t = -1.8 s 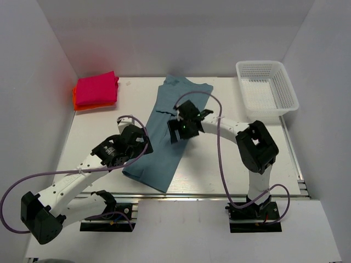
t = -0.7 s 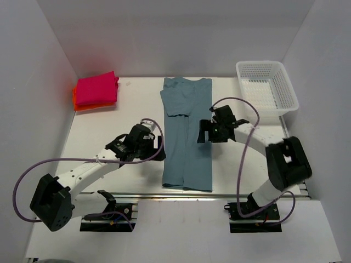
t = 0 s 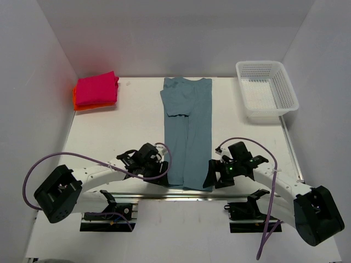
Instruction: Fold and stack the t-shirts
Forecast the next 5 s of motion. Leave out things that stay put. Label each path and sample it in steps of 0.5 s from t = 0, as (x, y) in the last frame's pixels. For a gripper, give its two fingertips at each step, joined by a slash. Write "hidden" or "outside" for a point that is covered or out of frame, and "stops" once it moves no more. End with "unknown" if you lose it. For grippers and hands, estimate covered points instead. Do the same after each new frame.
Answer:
blue-gray t-shirt: (188, 134) (188, 134) (188, 131) (188, 126) (187, 118) (187, 114) stops
robot's left gripper: (160, 183)/(169, 186) (165, 188)/(168, 189) (170, 186)/(170, 186) (174, 167)/(174, 167) (171, 137)/(171, 137) (168, 121)/(168, 121) (168, 114)/(168, 114) (160, 101)/(175, 100) (154, 127)/(170, 127) (154, 137)/(168, 137) (168, 141)/(169, 141)
robot's right gripper: (203, 186)/(215, 187) (207, 190)/(210, 190) (207, 185)/(207, 185) (206, 163)/(206, 163) (207, 137)/(207, 137) (208, 121)/(208, 121) (208, 112)/(208, 112) (199, 100)/(212, 102) (202, 119)/(216, 120) (204, 138)/(212, 141) (207, 142)/(207, 142)

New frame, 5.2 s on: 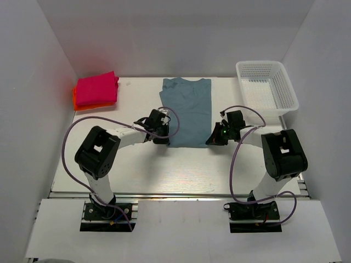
blue-gray t-shirt: (187, 113) (189, 125) (190, 136) (190, 136) (190, 136) (189, 133) stops
robot's left gripper: (169, 144)/(169, 144) (171, 154)/(171, 154) (174, 149)/(174, 149) (171, 140)/(171, 140) (166, 122)/(166, 122) (165, 115)/(165, 115) (154, 105)/(168, 101) (170, 103)/(183, 102) (168, 115)/(181, 114) (164, 107)/(178, 107) (157, 129)/(172, 128)
robot's right gripper: (207, 143)/(207, 143) (213, 152)/(213, 152) (213, 143)/(213, 143) (216, 138)/(216, 138) (217, 125)/(217, 125) (213, 118)/(213, 118) (206, 100)/(217, 104) (200, 100)/(211, 102) (198, 117)/(206, 121) (202, 113)/(212, 115) (209, 126)/(220, 127)

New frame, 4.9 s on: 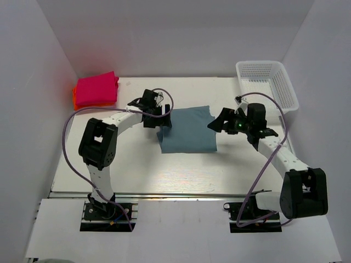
blue-gray t-shirt: (189, 130) (189, 130) (184, 125) (155, 98) (128, 83) (110, 75) (99, 76) (94, 88) stops
robot's left gripper: (156, 127)/(171, 126) (169, 130)/(175, 129) (171, 121)/(171, 121) (145, 87)/(145, 87) (114, 68)/(115, 68) (91, 67)/(92, 67) (74, 71)/(75, 71) (64, 83)/(81, 82) (77, 78)/(93, 76) (140, 108)/(157, 108) (149, 136)/(166, 139)
robot's right gripper: (208, 125)/(219, 126) (213, 138)/(225, 139) (218, 138)/(232, 139) (219, 139)/(233, 140) (217, 138)/(231, 141) (214, 137)/(226, 141) (212, 135)/(224, 139) (208, 133)/(219, 137) (207, 132)/(218, 135) (212, 138)/(223, 139) (217, 148)/(229, 150)

